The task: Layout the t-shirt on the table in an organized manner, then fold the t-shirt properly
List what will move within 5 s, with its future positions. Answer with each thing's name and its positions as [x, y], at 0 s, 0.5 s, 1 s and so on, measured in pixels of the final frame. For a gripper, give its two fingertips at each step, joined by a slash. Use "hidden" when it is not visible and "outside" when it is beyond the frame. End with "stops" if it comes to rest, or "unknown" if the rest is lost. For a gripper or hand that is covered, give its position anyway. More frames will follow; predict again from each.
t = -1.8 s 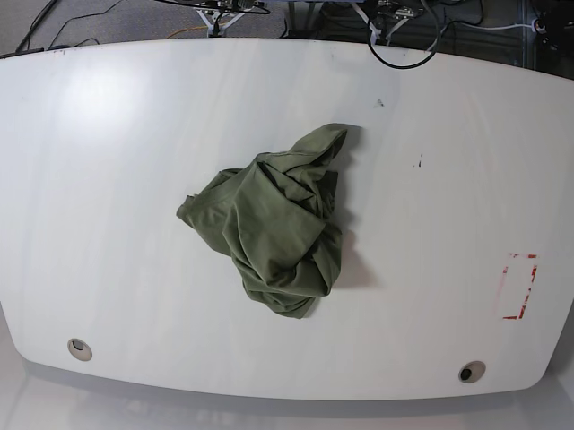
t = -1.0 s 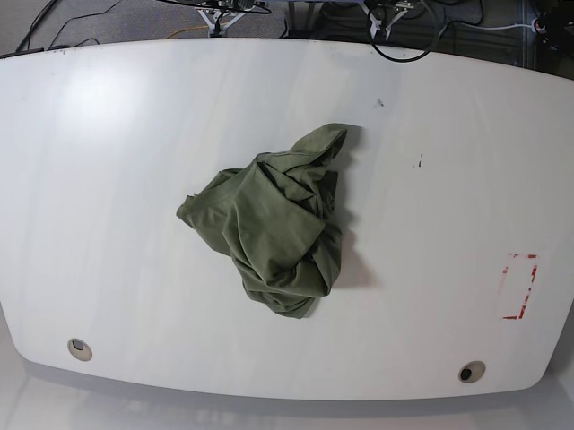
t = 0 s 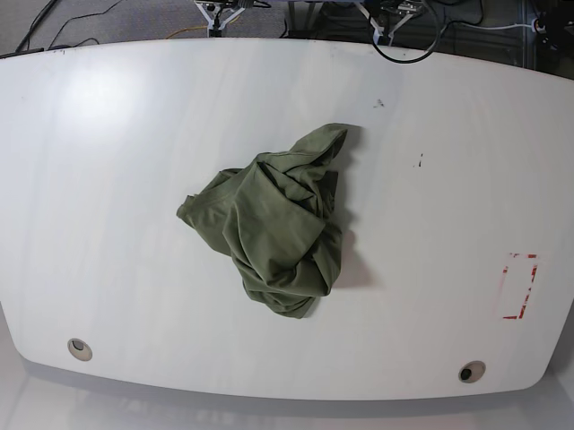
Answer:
robot's left gripper: [377, 17]/[374, 16] [384, 12]/[381, 12] [394, 18]/[391, 17] [399, 9]/[397, 9] [405, 1]/[402, 0] outside [434, 4]/[431, 4] [440, 20]/[437, 19] [441, 29]/[437, 28] [446, 50]/[443, 49] [449, 85]/[445, 84]
robot's right gripper: [232, 6]/[232, 6] outside outside outside outside outside outside outside outside [171, 19]/[170, 19] [169, 53]/[168, 53]

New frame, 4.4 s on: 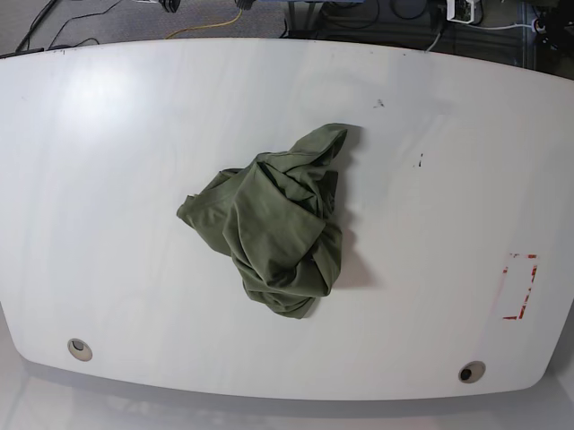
robot's left gripper: [444, 40]/[440, 39] [449, 78]/[445, 77] [461, 117]/[457, 116] [478, 150]/[455, 149] [485, 161]/[450, 160] [487, 173]/[452, 172] [488, 176]/[452, 175] stops
robot's right gripper: [171, 13]/[170, 12] [169, 45]/[168, 45] [167, 88]/[166, 87] [164, 128]/[163, 127] [213, 163]/[177, 160] [245, 200]/[188, 197] [230, 234]/[180, 223] [192, 246]/[157, 221] [188, 237]/[164, 208] [197, 228]/[178, 198] [213, 233]/[192, 204]

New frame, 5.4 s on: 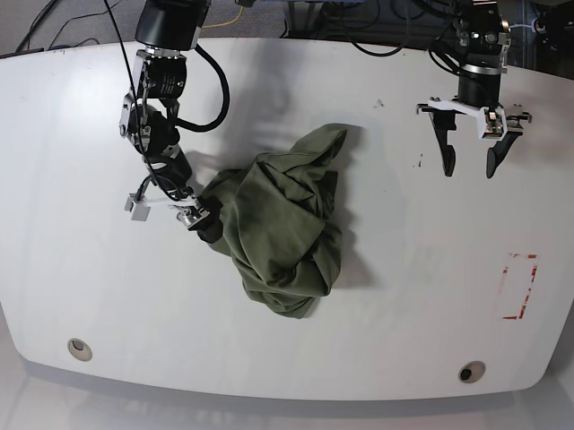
olive green t-shirt: [274, 222] [274, 222] [274, 222] [273, 223] [270, 223] [262, 223] [250, 222] [238, 221] [209, 219] [193, 219] [191, 240]
robot's left gripper: [489, 177]/[453, 175] [489, 177]/[453, 176] [489, 177]/[453, 175] [489, 177]/[453, 176] [489, 177]/[453, 176] [489, 177]/[453, 176] [489, 177]/[453, 176] [489, 177]/[454, 176] [489, 177]/[454, 176] [490, 182]/[454, 181] [470, 194]/[433, 189]
robot's right gripper: [210, 241]/[189, 212] [203, 231]/[193, 218] [207, 221]/[202, 214] [205, 220]/[204, 219] [191, 231]/[190, 230] [179, 237]/[178, 236] [175, 245]/[174, 245] [157, 251]/[156, 251] [133, 259]/[131, 259] [121, 268]/[119, 268] [117, 293]/[115, 293]

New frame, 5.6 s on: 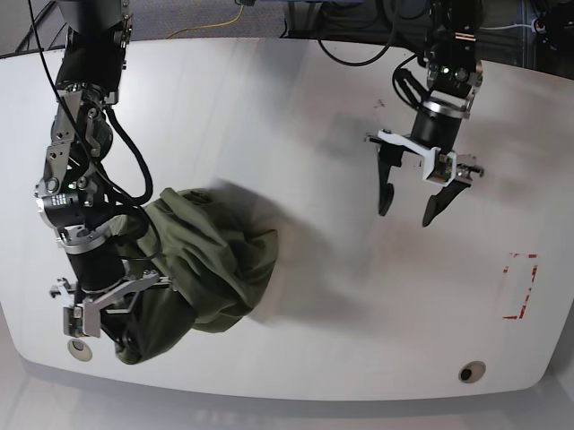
olive green t-shirt: [190, 267] [213, 271] [215, 276] [215, 276] [214, 276] [214, 276] [214, 276] [215, 276] [215, 277] [221, 279] [251, 280]
robot's left gripper: [421, 227]/[384, 218] [335, 245]/[301, 227] [307, 221]/[276, 202] [288, 208]/[257, 193] [266, 207]/[237, 194] [268, 220]/[239, 210] [261, 229]/[233, 219] [249, 225]/[225, 216] [238, 223]/[237, 222] [259, 243]/[258, 243] [347, 273]/[346, 273]
robot's right gripper: [139, 352]/[136, 352] [177, 379]/[174, 379] [175, 398]/[173, 398] [170, 399]/[167, 399] [169, 399]/[167, 399] [170, 399]/[167, 399] [170, 399]/[168, 399] [170, 399]/[168, 399] [170, 399]/[168, 399] [166, 394]/[164, 394] [156, 390]/[154, 390]

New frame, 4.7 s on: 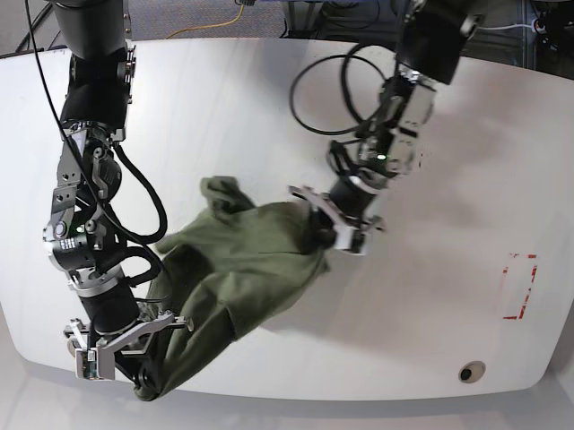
olive green t-shirt: [226, 280] [267, 280] [320, 313] [345, 349] [340, 380] [300, 378] [216, 322] [198, 303] [196, 297] stops
robot's left gripper: [305, 257]/[304, 257] [378, 287]/[377, 287] [442, 331]/[441, 331] [471, 393]/[469, 393] outside outside outside [454, 366]/[453, 366] [413, 319]/[412, 319] [405, 306]/[364, 291] [362, 275]/[327, 251]
robot's right gripper: [156, 390]/[154, 390] [153, 392]/[151, 392] [138, 413]/[136, 413] outside outside outside [96, 419]/[95, 419] [102, 370]/[100, 369] stops

